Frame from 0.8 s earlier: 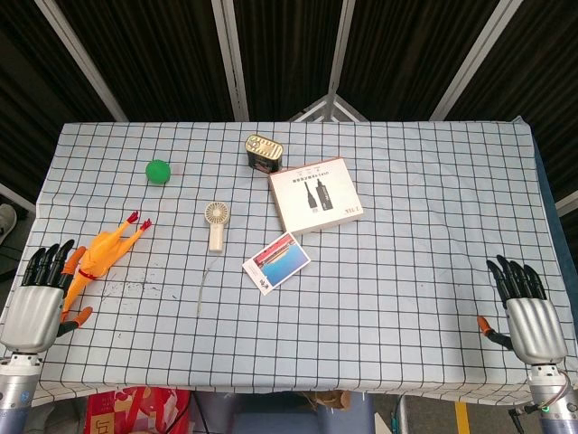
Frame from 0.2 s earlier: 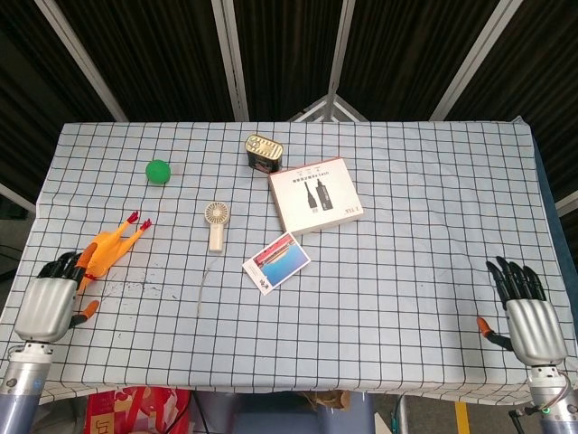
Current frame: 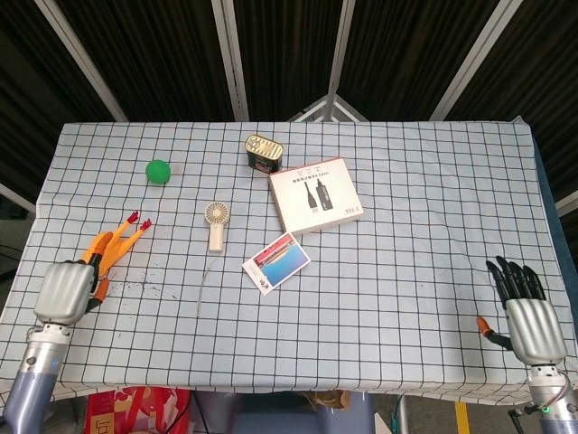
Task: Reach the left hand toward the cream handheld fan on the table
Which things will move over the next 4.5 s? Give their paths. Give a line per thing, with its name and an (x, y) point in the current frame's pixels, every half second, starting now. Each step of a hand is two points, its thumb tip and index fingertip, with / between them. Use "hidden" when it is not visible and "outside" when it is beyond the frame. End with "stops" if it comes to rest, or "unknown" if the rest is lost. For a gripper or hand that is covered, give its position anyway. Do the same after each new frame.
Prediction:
left robot hand: (106, 281)/(110, 233) (160, 258)/(170, 221) (182, 258)/(194, 222) (200, 258)/(213, 224) (205, 257)/(218, 225) (203, 257)/(217, 225) (202, 259)/(216, 225) (205, 259)/(216, 224) (209, 258)/(215, 222) (205, 249)/(212, 209)

